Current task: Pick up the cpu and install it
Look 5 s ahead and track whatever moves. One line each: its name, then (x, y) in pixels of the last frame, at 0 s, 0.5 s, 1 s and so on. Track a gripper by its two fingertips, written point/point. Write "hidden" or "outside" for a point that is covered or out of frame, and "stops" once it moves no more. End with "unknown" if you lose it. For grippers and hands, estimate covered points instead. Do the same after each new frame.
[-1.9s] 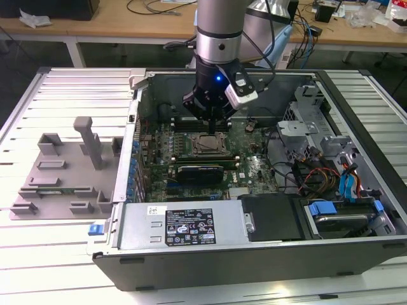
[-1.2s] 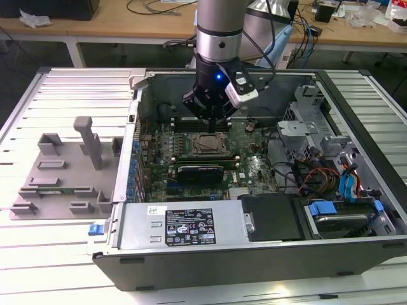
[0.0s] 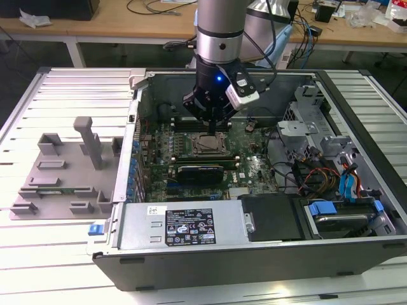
gripper: (212, 134)/(212, 134) (212, 136)/(212, 136) (212, 139)/(212, 139) (213, 140)/(212, 140) (212, 142)/(212, 142) (210, 143)/(210, 143) (210, 144)/(210, 144) (210, 145)/(210, 145) stops

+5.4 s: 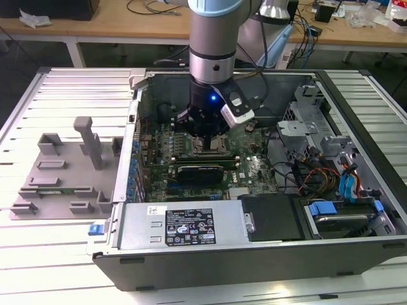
gripper: (207, 148)/(206, 148) (205, 149)/(205, 149) (205, 150)/(204, 150) (204, 151)/(204, 151) (204, 153)/(204, 153) (204, 153)/(204, 153) (204, 153)/(204, 153) (204, 154)/(204, 154) (202, 155)/(202, 155) stops

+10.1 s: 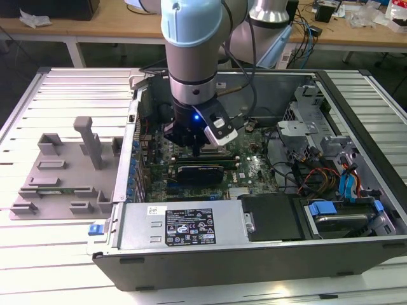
gripper: (197, 154)/(197, 154) (196, 153)/(196, 153) (195, 153)/(195, 153) (193, 154)/(193, 154) (193, 154)/(193, 154) (192, 154)/(192, 154) (192, 154)/(192, 154) (192, 152)/(192, 152) (193, 146)/(192, 146) stops

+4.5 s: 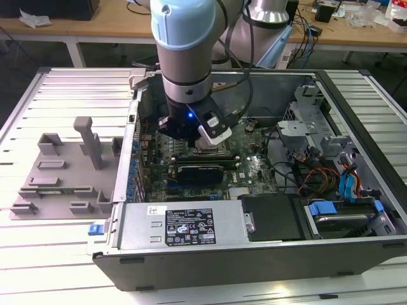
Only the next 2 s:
gripper: (192, 146)/(192, 146) (192, 147)/(192, 147) (205, 148)/(205, 148) (211, 147)/(211, 147) (212, 141)/(211, 141)

